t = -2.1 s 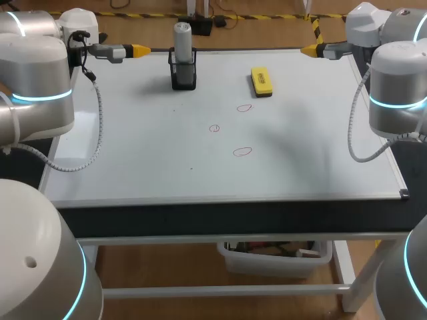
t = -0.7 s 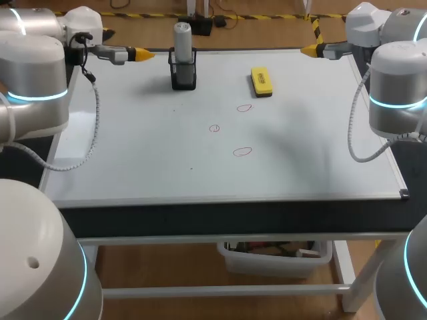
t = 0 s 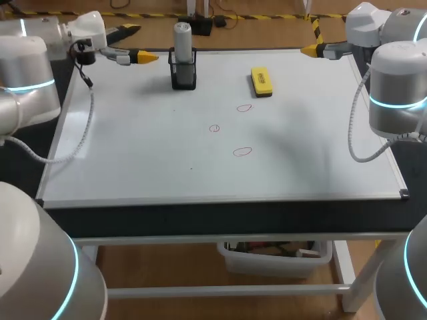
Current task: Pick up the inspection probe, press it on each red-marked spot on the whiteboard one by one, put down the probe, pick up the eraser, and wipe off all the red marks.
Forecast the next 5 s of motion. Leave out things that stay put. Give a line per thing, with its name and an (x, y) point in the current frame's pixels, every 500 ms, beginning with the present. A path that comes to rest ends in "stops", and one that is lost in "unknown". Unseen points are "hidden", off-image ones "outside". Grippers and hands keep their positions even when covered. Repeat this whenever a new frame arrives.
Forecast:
white cylindrical inspection probe: (183, 54) (183, 54) (183, 54) (183, 54) (183, 54) (183, 54) (183, 54) (183, 53) (182, 44) (181, 34) (178, 23)
robot's left gripper: (148, 40) (160, 42) (169, 38) (183, 36) (189, 38) (194, 38) (195, 39) (192, 39) (191, 38) (189, 24) (187, 3)

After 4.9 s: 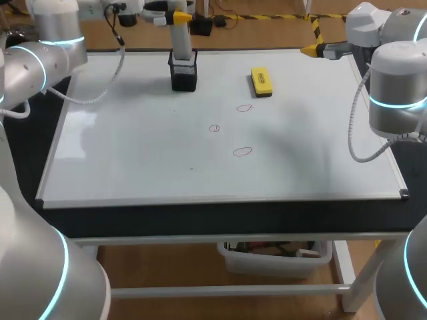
white cylindrical inspection probe: (180, 27) (161, 17) (135, 28) (123, 41) (119, 47) (117, 52) stops
robot's left gripper: (188, 7) outside (144, 10) (126, 26) (122, 32) stops
robot's right gripper: (323, 35) (323, 35) (323, 35) (323, 35) (325, 34) (311, 40) (303, 41) (305, 39) (285, 44) (268, 56) (265, 62)

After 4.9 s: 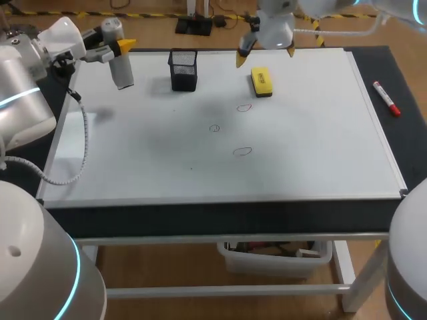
yellow whiteboard eraser: (262, 82) (262, 82) (262, 82) (262, 82) (262, 82) (262, 81) (267, 77) (296, 76) (320, 87) (332, 96) (335, 99)
robot's right gripper: (265, 61) (264, 70) (265, 77) (262, 81) (261, 82) (262, 83) (267, 78) (297, 77) (324, 87) (335, 100) (336, 101)

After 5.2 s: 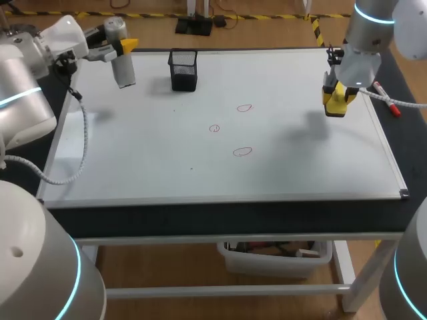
white cylindrical inspection probe: (120, 52) (153, 61) (183, 70) (200, 80) (207, 87) (211, 93) (212, 96) (212, 99) (211, 99) (209, 97) (192, 88)
robot's left gripper: (126, 32) (168, 39) (192, 53) (209, 62) (218, 71) (221, 76) (221, 79) (222, 83) (221, 83) (220, 81) (201, 70)

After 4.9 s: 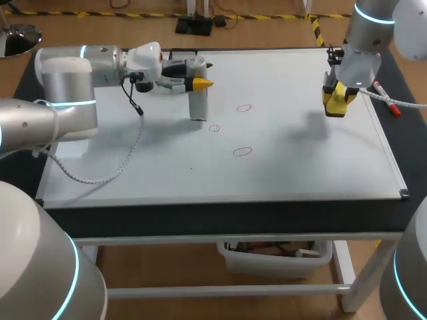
white cylindrical inspection probe: (197, 88) (169, 87) (143, 87) (121, 90) stops
yellow whiteboard eraser: (336, 100) (336, 100) (336, 100) (336, 100) (300, 105) (253, 112) (221, 118) (210, 124) (211, 129) (216, 130) (225, 129)
robot's left gripper: (206, 72) (176, 70) (149, 69) (128, 71) stops
robot's right gripper: (336, 101) (336, 101) (336, 101) (336, 101) (304, 106) (257, 113) (223, 119) (210, 125) (211, 131) (216, 132) (226, 131)

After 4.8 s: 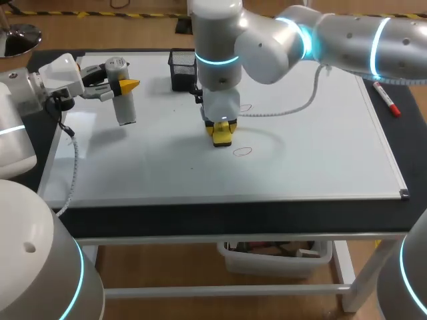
yellow whiteboard eraser: (222, 130) (230, 127) (225, 121) (221, 122) (218, 125) (225, 123) (239, 115) (277, 102) (315, 97) (338, 97) (343, 98)
robot's right gripper: (222, 131) (230, 128) (229, 120) (213, 126) (216, 128) (226, 125) (238, 117) (276, 103) (317, 98) (340, 99) (343, 100)

